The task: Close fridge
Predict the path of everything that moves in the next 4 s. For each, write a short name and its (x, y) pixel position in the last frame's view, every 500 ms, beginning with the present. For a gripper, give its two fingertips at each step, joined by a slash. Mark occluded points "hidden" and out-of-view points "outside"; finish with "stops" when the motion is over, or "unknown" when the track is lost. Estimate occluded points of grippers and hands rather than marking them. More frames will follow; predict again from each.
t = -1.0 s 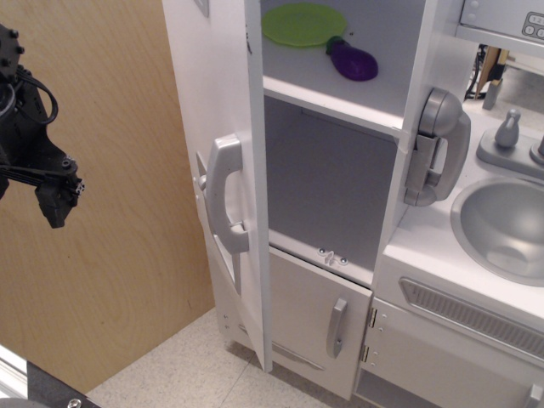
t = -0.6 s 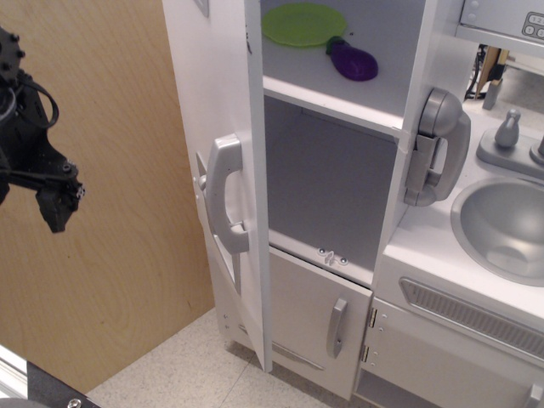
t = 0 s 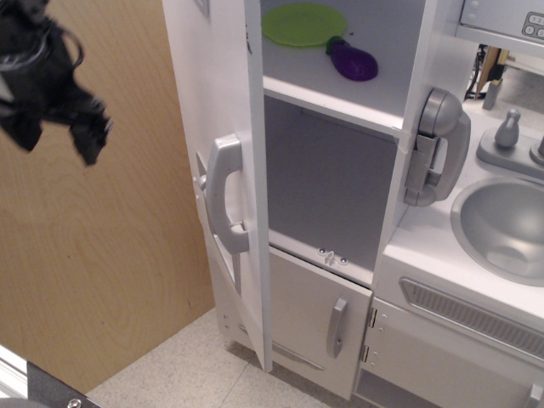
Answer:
white fridge door: (226, 145) (226, 145) (237, 143) (265, 139) (291, 134) (297, 130) (300, 126) stops
black robot gripper: (29, 150)/(90, 165) (88, 116)/(150, 131) (136, 96)/(198, 110) (160, 79)/(221, 91) (178, 58)/(239, 67) (187, 52)/(247, 60) (190, 47)/(251, 54) (169, 71)/(231, 82) (156, 86)/(218, 99)

